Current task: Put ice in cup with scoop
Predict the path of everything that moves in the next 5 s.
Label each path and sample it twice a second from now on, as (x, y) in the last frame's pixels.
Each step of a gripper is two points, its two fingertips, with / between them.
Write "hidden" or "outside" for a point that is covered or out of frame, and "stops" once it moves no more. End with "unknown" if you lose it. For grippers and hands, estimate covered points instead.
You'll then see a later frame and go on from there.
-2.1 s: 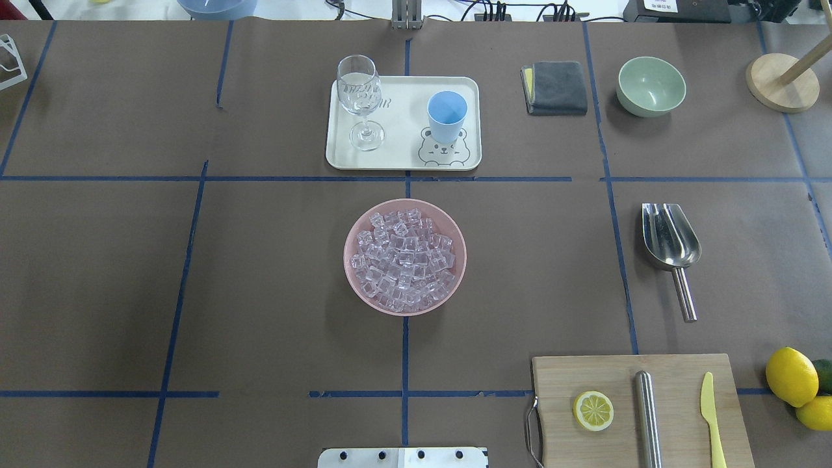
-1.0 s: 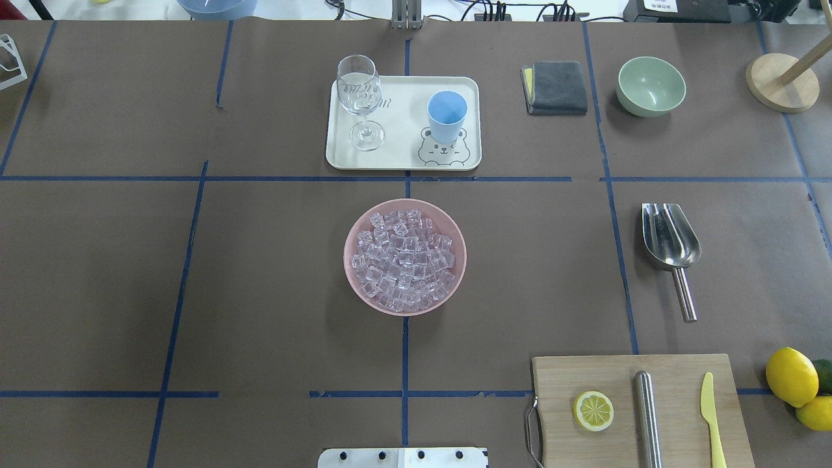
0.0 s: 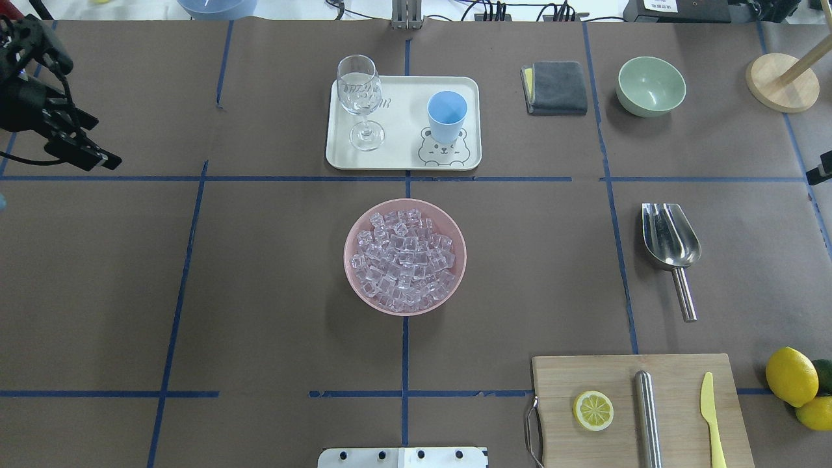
metal ice scoop: (672, 250) (672, 250) (672, 250) (672, 250) (672, 250) (672, 250) (666, 230) (658, 202) (649, 175) (640, 158) (630, 150)
robot's left gripper: (96, 129)/(117, 165) (156, 156)/(170, 195) (183, 160)/(193, 201) (188, 168)/(198, 208) stops
robot's right gripper: (810, 181)/outside (742, 207)/(794, 213) (689, 267)/(740, 272) (661, 290)/(710, 292) (650, 291)/(696, 292) (666, 296)/(678, 296) (670, 285)/(681, 286) (665, 249)/(676, 248) (654, 222)/(664, 219) (643, 211)/(653, 207) (647, 184)/(657, 177)

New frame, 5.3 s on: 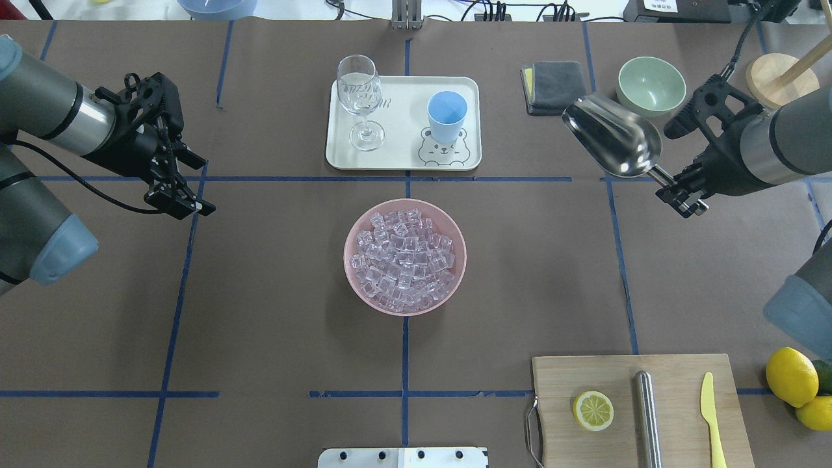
metal ice scoop: (624, 144) (602, 166) (584, 178) (550, 199) (531, 214) (514, 229) (502, 239) (498, 244) (494, 249) (488, 251) (479, 253)
robot's left gripper: (206, 168)/(214, 210) (234, 172)/(239, 219) (295, 209)/(295, 257) (320, 228)/(321, 275) (327, 232)/(328, 278) (328, 232)/(329, 278) (331, 230)/(332, 277) (335, 229)/(336, 276) stops
robot's right gripper: (661, 198)/(668, 188) (655, 204)/(661, 193) (634, 209)/(638, 196) (606, 218)/(609, 204) (582, 217)/(583, 203) (562, 229)/(563, 215) (546, 233)/(546, 219) (544, 236)/(543, 223) (542, 238)/(541, 225) (536, 243)/(533, 230) (525, 243)/(523, 231)

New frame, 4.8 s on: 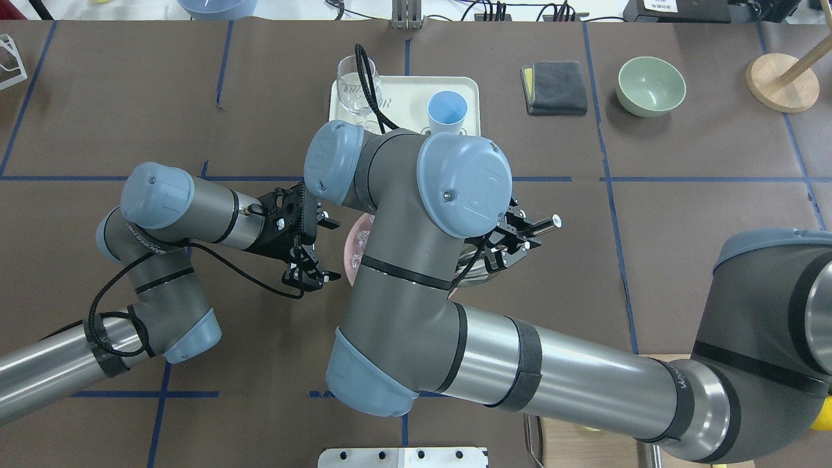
metal ice scoop: (485, 252) (473, 253) (465, 255) (461, 256) (456, 256) (453, 254) (449, 251) (441, 245) (445, 216) (453, 179) (489, 137)
robot's left gripper: (338, 228)/(339, 275) (340, 227)/(340, 275) (339, 228)/(339, 275) (338, 228)/(338, 275) (335, 229)/(335, 275) (334, 227)/(334, 274) (333, 225)/(333, 272) (333, 222)/(333, 269) (330, 218)/(331, 265) (291, 187)/(295, 233) (226, 144)/(238, 188)
robot's right gripper: (531, 244)/(529, 231) (523, 244)/(520, 231) (517, 249)/(515, 237) (513, 251)/(511, 239) (508, 252)/(506, 241) (508, 253)/(506, 242) (502, 251)/(500, 240) (495, 250)/(494, 239) (495, 242)/(494, 231) (513, 200)/(513, 189) (576, 143)/(579, 132)

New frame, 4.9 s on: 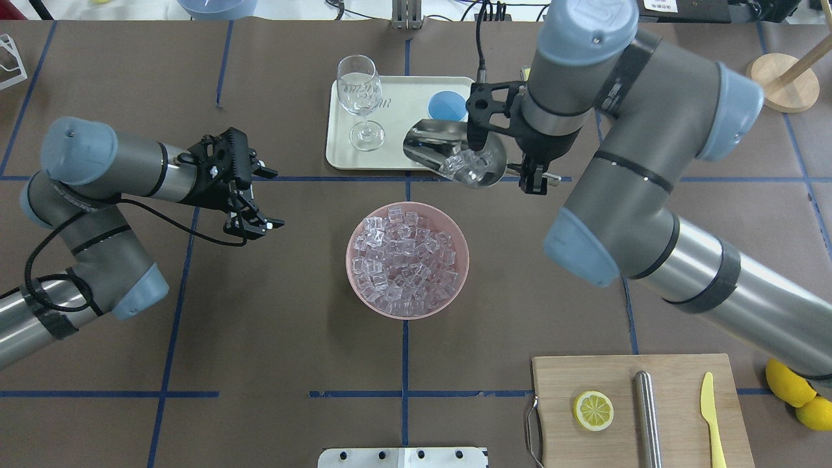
metal ice scoop: (468, 156) (548, 84) (541, 94) (527, 99) (510, 100) (501, 98) (497, 97) (496, 97) (495, 96) (523, 93) (569, 89)
robot's left gripper: (242, 155)/(252, 199) (151, 102)/(172, 142) (26, 68)/(58, 107) outside outside outside stops
robot's right gripper: (563, 152)/(565, 141) (595, 138)/(600, 128) (585, 145)/(591, 135) (575, 152)/(582, 143) (557, 151)/(564, 142) (557, 148)/(564, 139) (557, 144)/(565, 135) (565, 141)/(572, 132) (567, 137)/(574, 127) (568, 135)/(575, 126) (600, 127)/(608, 118)

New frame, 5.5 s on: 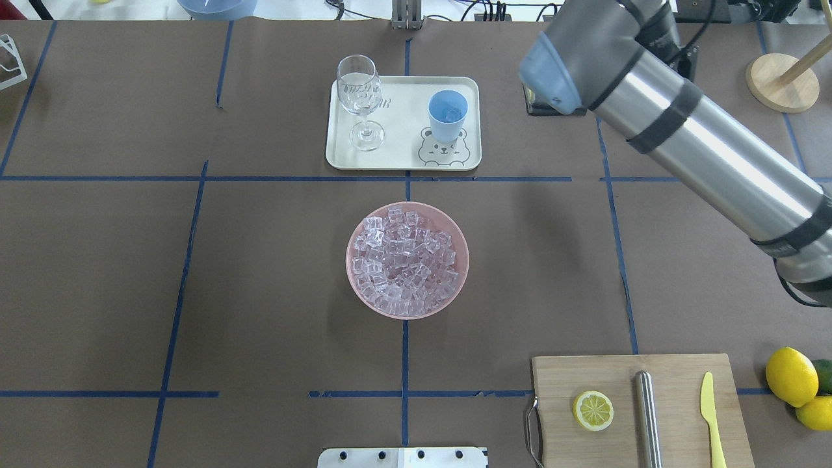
metal ice scoop: (611, 85) (659, 127) (708, 169) (737, 208) (697, 232) (687, 243) (683, 249) stops
robot's right gripper: (669, 138)/(678, 129) (736, 165)/(749, 158) (755, 236)/(769, 233) (747, 272)/(761, 271) (699, 291)/(711, 290) (689, 301)/(700, 301) (686, 305)/(699, 304) (670, 293)/(717, 291) (695, 220)/(749, 220) (765, 177)/(820, 170) outside

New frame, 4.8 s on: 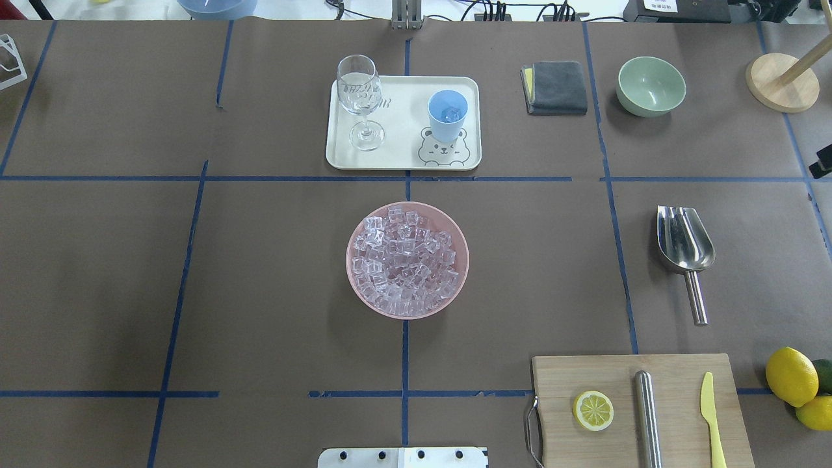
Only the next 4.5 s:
robot's right gripper: (811, 175)/outside outside outside outside outside outside outside outside stops

